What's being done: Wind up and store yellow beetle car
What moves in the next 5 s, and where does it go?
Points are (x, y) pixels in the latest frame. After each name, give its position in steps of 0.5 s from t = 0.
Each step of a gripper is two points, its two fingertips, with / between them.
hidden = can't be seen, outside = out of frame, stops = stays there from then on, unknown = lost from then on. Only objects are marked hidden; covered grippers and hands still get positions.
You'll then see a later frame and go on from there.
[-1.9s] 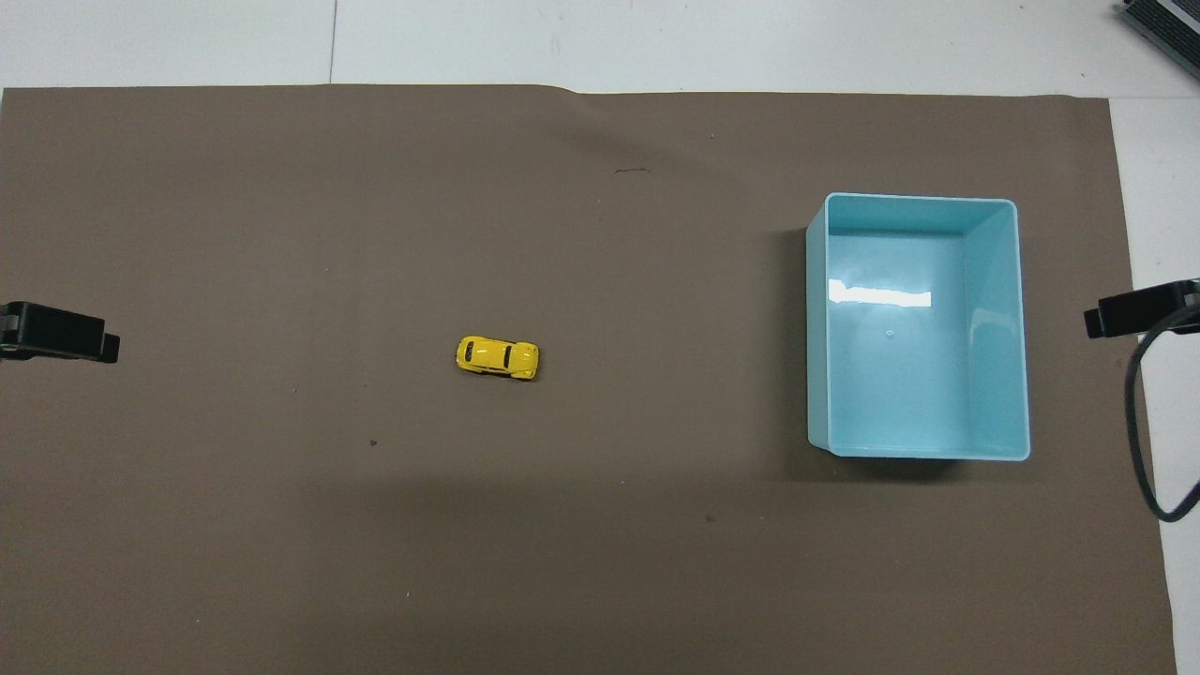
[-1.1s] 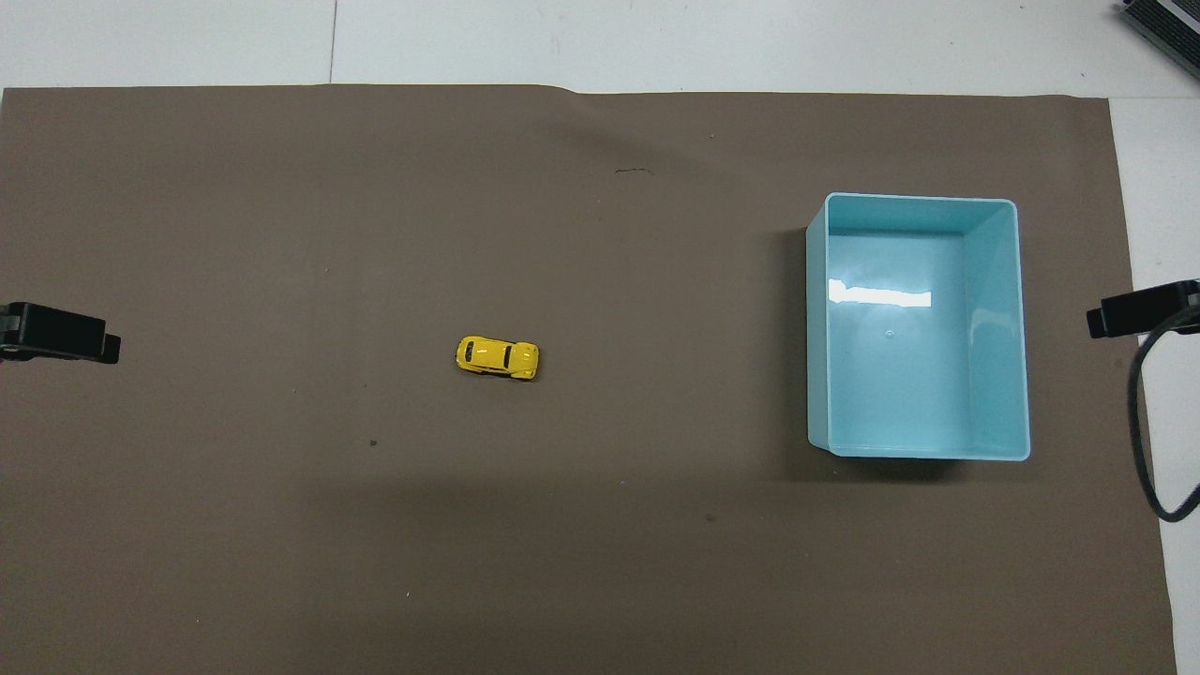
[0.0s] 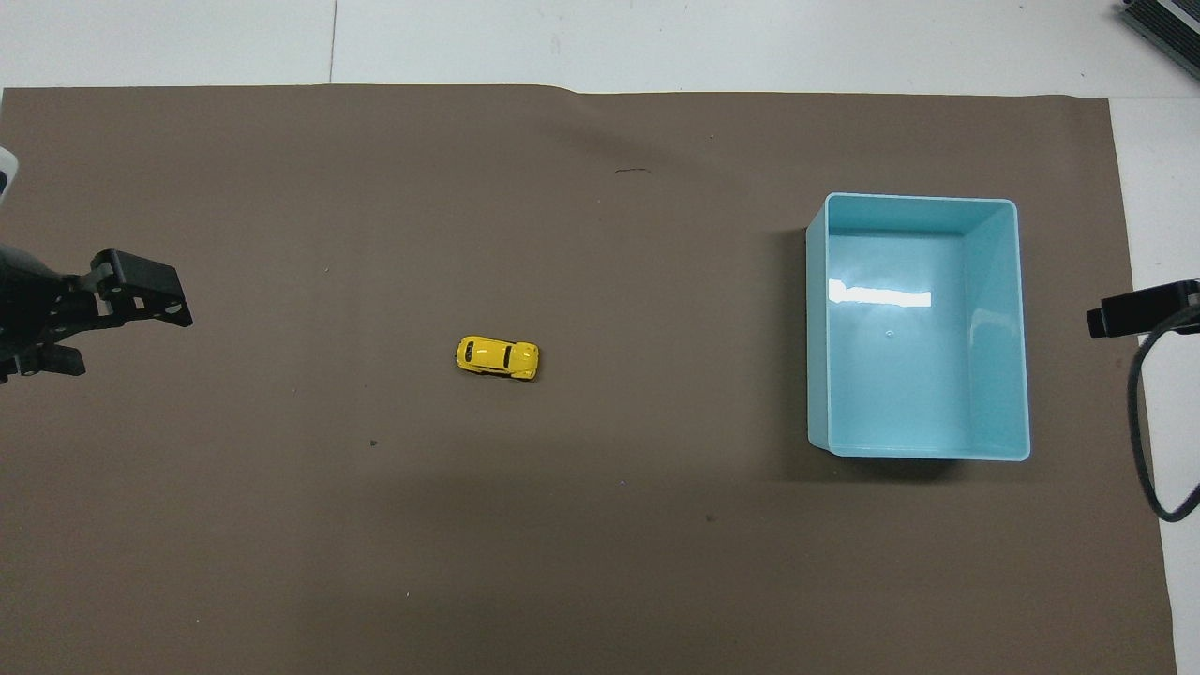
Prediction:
robot's left gripper: (177, 315)/(75, 358) (191, 292)/(111, 369) (263, 272)/(216, 362) (294, 250)/(277, 337) (410, 258)/(404, 331) (474, 300)/(468, 367) (495, 321)/(489, 385) (498, 328)/(495, 383) (498, 340)/(496, 370) (493, 338)/(493, 368) (478, 335)/(479, 365)

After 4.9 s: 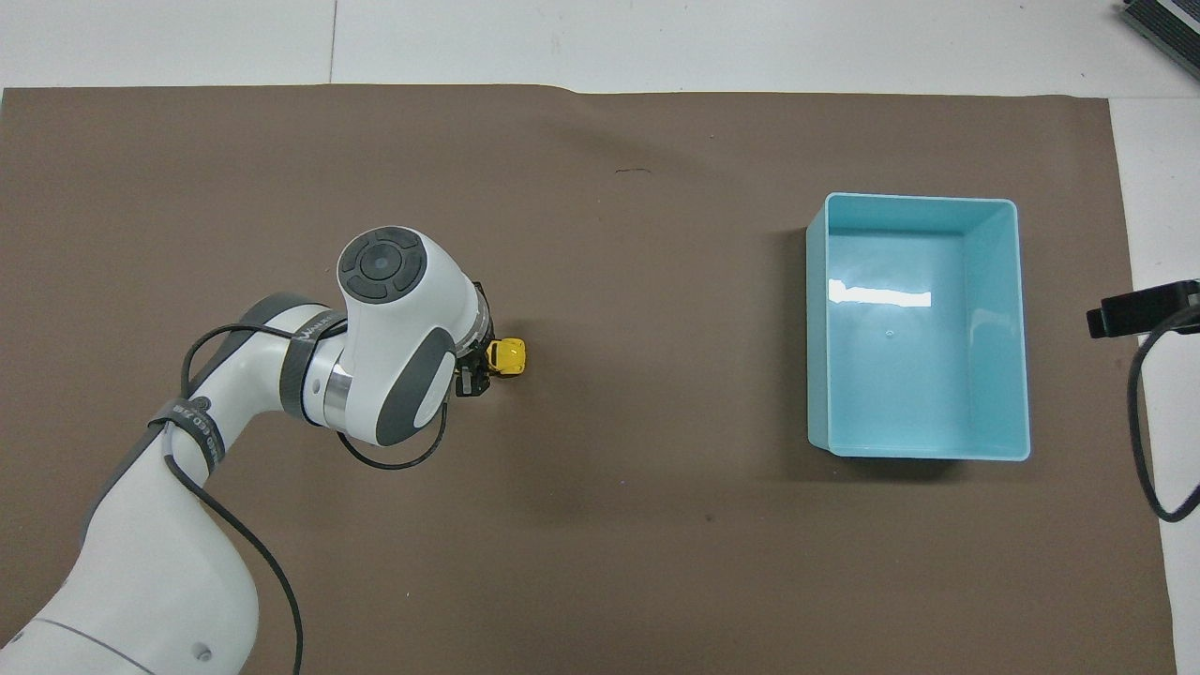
yellow beetle toy car: (484, 354) (451, 349) (417, 341) (405, 340) (430, 338) (593, 324) (754, 309) stops
robot's left gripper: (484, 336)/(484, 366) (449, 328)/(451, 357) (415, 322)/(418, 351) (397, 320)/(400, 348) (383, 292)/(389, 354) (382, 287)/(387, 351) (380, 278)/(385, 343) (370, 264)/(372, 330) (331, 238)/(325, 308) (287, 224)/(261, 294) (249, 239)/(194, 300)

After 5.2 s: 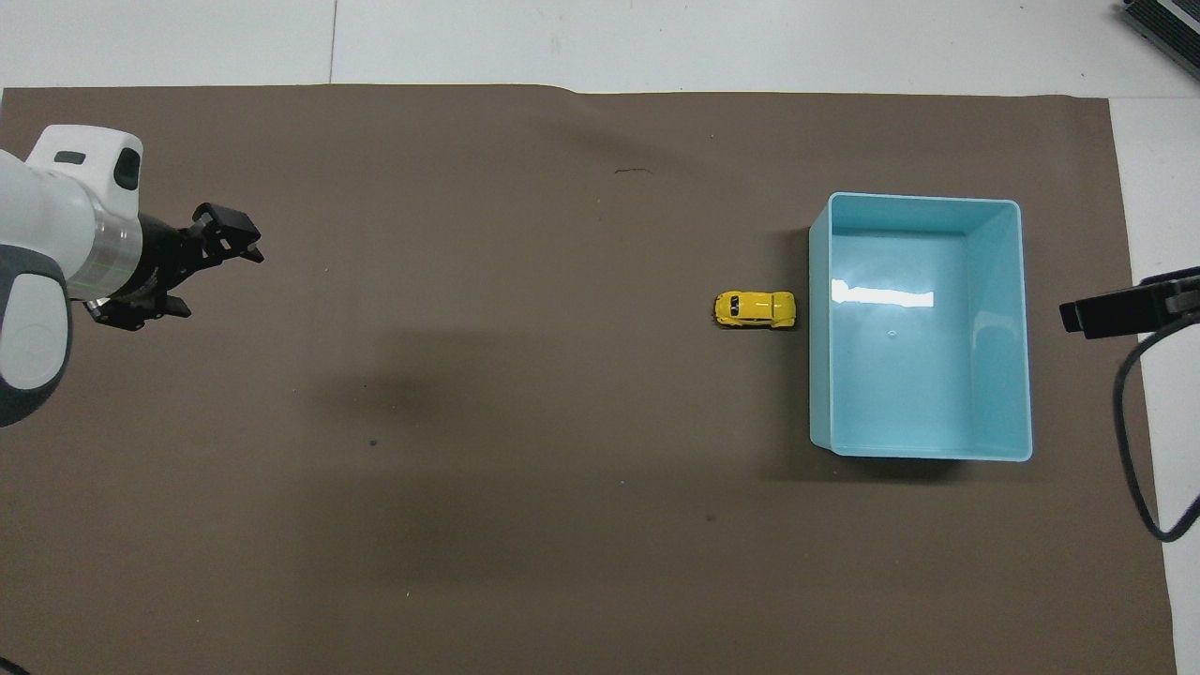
robot's left gripper: (250, 255)/(182, 304) (240, 287)/(154, 304) (188, 290)/(88, 302) (151, 324)/(42, 332) (152, 326)/(42, 333) (172, 333)/(61, 337) (164, 329)/(54, 334) (152, 327)/(41, 333) (130, 318)/(18, 329) stops
robot's right gripper: (1185, 297)/(1079, 320) (1137, 258)/(1049, 324) (1034, 226)/(992, 320) (959, 232)/(946, 323) (884, 225)/(878, 308) (833, 225)/(828, 301) (780, 236)/(777, 306) (760, 265)/(760, 331) (758, 283)/(758, 346) (760, 294)/(762, 336) (759, 291)/(762, 321)

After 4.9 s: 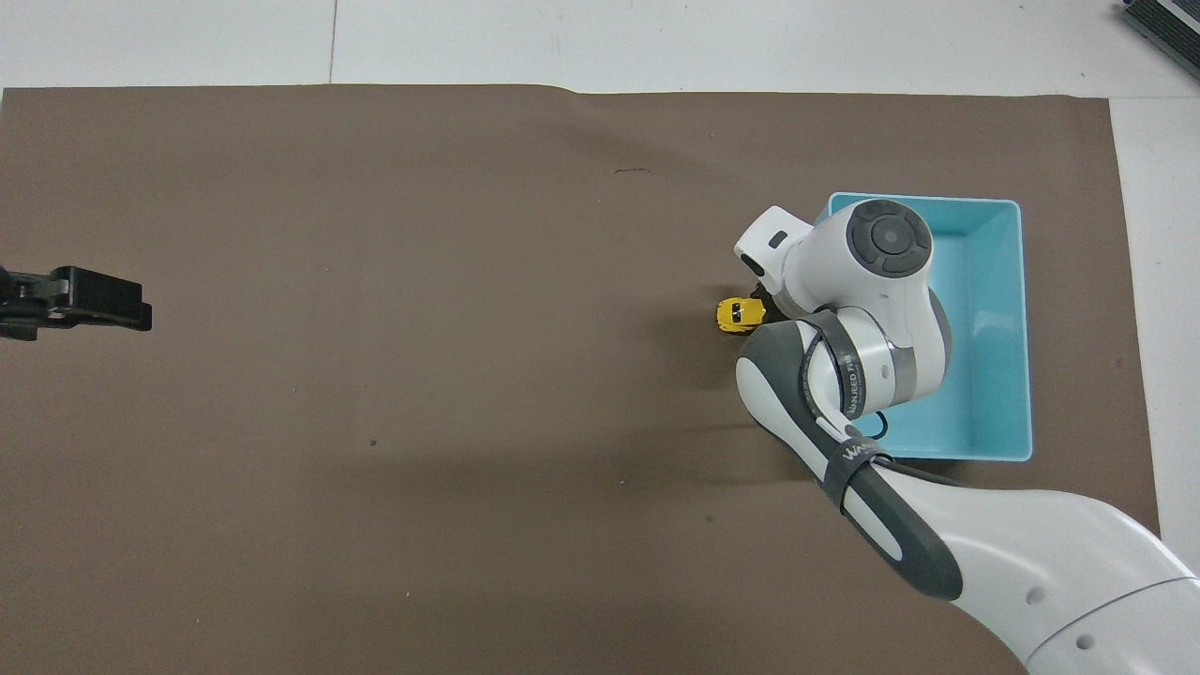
yellow beetle toy car: (757, 313) (752, 284) (787, 276) (894, 295) (910, 300) (915, 332) (913, 350) stops
robot's right gripper: (760, 295)/(762, 325) (753, 269)/(756, 301) (800, 257)/(802, 292) (911, 280)/(916, 315) (919, 314)/(923, 348) (928, 335)/(933, 367) (915, 333)/(920, 364) (912, 324)/(919, 370) (911, 307)/(920, 373) (894, 293)/(902, 360) (896, 268)/(901, 340)

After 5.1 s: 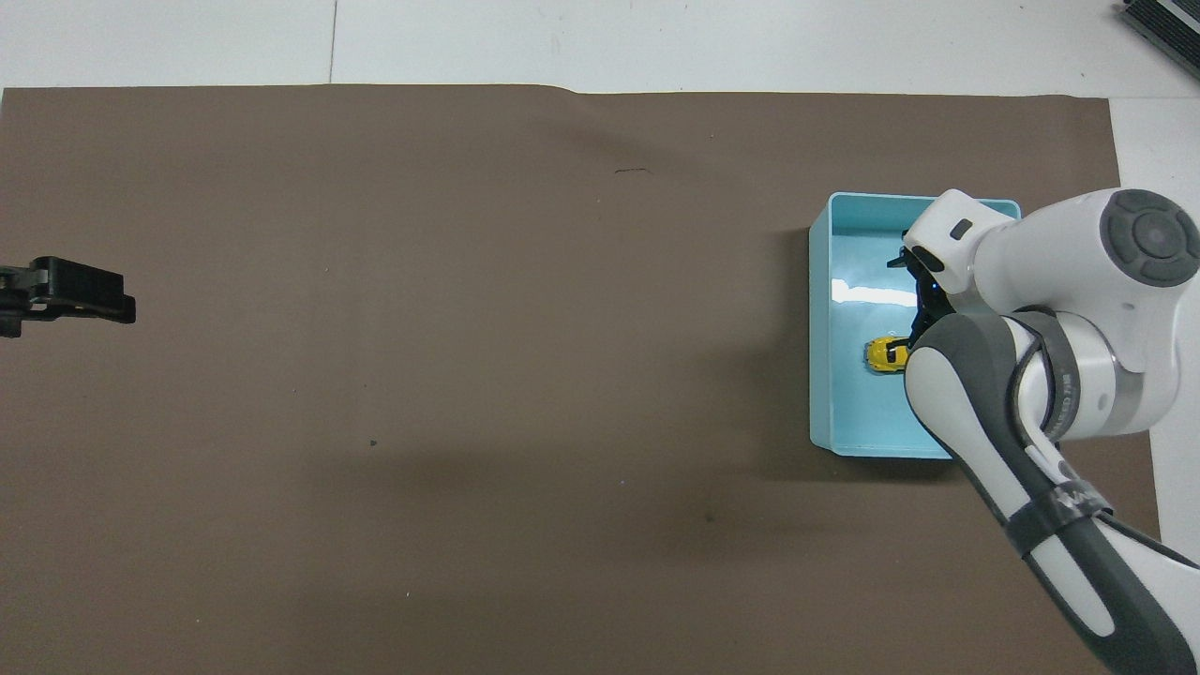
robot's right gripper: (898, 265)/(902, 337) (965, 254)/(959, 334) (1016, 254)/(989, 335) (1069, 267)/(1016, 337) (1108, 289)/(1026, 335) (1129, 308)/(1028, 329) (1156, 319)/(1046, 322) (1161, 323)/(1049, 321) (1159, 325)/(1046, 320) (1162, 327)/(1049, 317) (1170, 329)/(1054, 319)

